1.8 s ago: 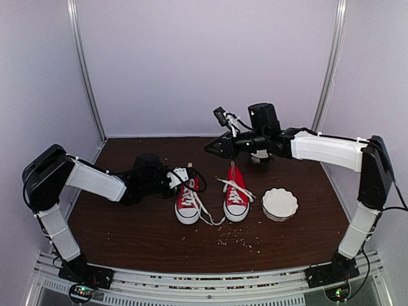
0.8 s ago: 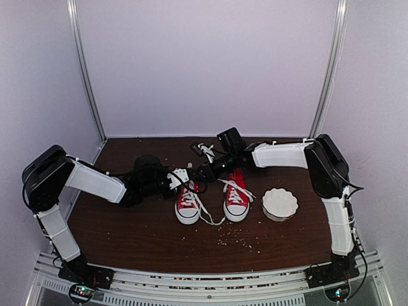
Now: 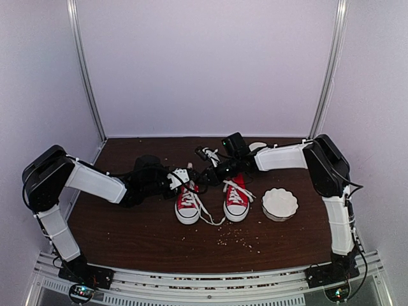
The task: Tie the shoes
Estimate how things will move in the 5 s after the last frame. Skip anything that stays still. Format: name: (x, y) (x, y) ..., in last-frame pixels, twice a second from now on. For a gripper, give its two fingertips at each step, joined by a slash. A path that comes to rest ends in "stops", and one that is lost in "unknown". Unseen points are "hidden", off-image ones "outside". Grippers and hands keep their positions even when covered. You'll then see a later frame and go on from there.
left gripper: (189, 185)/(187, 189) (189, 185)/(187, 189) (189, 185)/(187, 189) (189, 185)/(187, 188) (185, 181)/(182, 185) (188, 186)/(185, 190) (197, 188)/(195, 191) (197, 186)/(195, 189) (190, 191)/(188, 194) (198, 192)/(196, 195) (198, 194)/(195, 198)

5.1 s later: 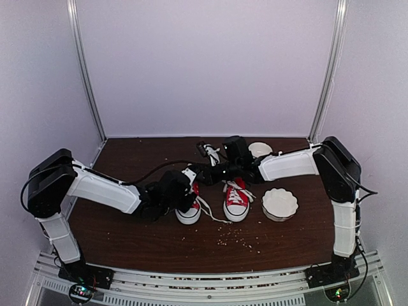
left gripper: (198, 194)/(195, 198) (198, 191)/(195, 195) (198, 188)/(196, 192) (198, 185)/(196, 188) (196, 185)/(194, 188) (196, 183)/(194, 186) (194, 183)/(192, 187) (186, 185)/(184, 189) (180, 187)/(178, 191) stops
right gripper: (193, 177)/(195, 179) (193, 176)/(194, 179) (192, 176)/(194, 178) (192, 175)/(193, 178) (192, 175)/(193, 177) (191, 174)/(193, 177) (191, 174)/(193, 177) (193, 175)/(194, 178) (194, 171)/(196, 174) (195, 169)/(196, 171) (196, 173)/(198, 177)

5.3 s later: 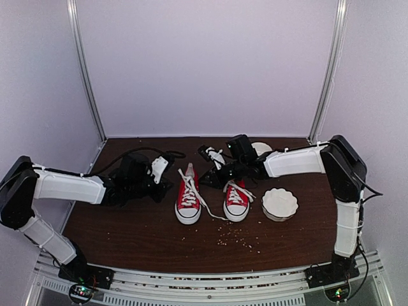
left gripper: (174, 184)/(172, 187) (171, 185)/(170, 188) (172, 186)/(171, 189) (173, 187)/(171, 189) (173, 188)/(172, 190) (176, 190)/(175, 193) (180, 193)/(178, 196) (182, 195)/(180, 198) (183, 196)/(180, 200) (182, 195)/(180, 199) (176, 189)/(174, 192)
right gripper: (198, 180)/(200, 184) (191, 189)/(194, 192) (193, 191)/(196, 194) (190, 193)/(193, 196) (184, 187)/(186, 190) (188, 189)/(190, 192) (195, 193)/(198, 196) (199, 200)/(203, 204) (201, 210)/(206, 213) (202, 213)/(205, 216) (186, 219)/(189, 222)

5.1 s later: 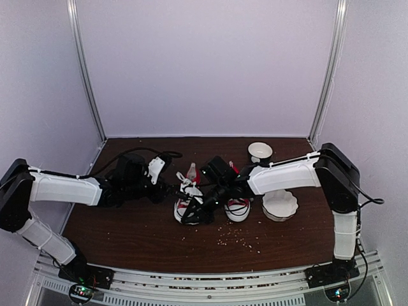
left gripper: (175, 187)/(173, 191) (172, 186)/(170, 190) (176, 192)/(174, 196) (182, 196)/(178, 201) (184, 193)/(180, 200) (182, 197)/(178, 202) (180, 198)/(177, 201) (177, 194)/(175, 196) (175, 189)/(173, 192) (174, 189)/(172, 192) (168, 186)/(166, 189)
right gripper: (181, 221)/(184, 224) (174, 211)/(178, 215) (190, 192)/(194, 196) (194, 194)/(198, 198) (193, 180)/(196, 184) (194, 191)/(197, 194) (193, 196)/(196, 199) (197, 196)/(199, 199) (210, 199)/(212, 201) (220, 196)/(222, 199) (229, 189)/(230, 192)

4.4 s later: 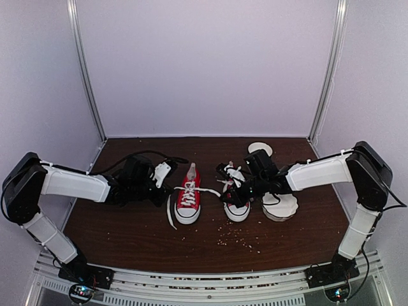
white shoelace: (187, 196) (188, 194) (190, 191) (190, 191) (188, 195) (187, 199) (187, 204) (187, 207) (187, 205) (185, 205) (183, 205)
left gripper: (175, 189)/(173, 192) (168, 186)/(167, 189) (163, 184)/(161, 187) (161, 183)/(160, 186) (167, 184)/(165, 186) (175, 189)/(173, 192) (182, 205)/(179, 208) (189, 201)/(185, 205) (193, 187)/(187, 193) (188, 186)/(184, 191) (185, 185)/(183, 189)
right gripper: (219, 197)/(221, 200) (228, 190)/(229, 193) (236, 184)/(238, 187) (239, 183)/(241, 186) (218, 192)/(220, 195) (204, 204)/(206, 206) (206, 204)/(208, 207) (207, 198)/(208, 201) (203, 191)/(205, 193) (196, 192)/(198, 194) (193, 199)/(194, 202)

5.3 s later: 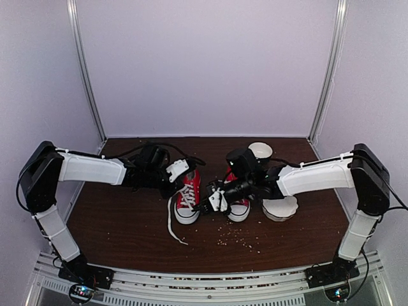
right gripper: (192, 207)/(194, 210) (196, 220)/(200, 222) (194, 204)/(197, 208) (193, 202)/(196, 206) (191, 200)/(193, 203) (189, 196)/(192, 199) (190, 192)/(193, 195) (190, 189)/(193, 192) (190, 187)/(194, 189) (194, 172)/(198, 173) (205, 136)/(208, 131)

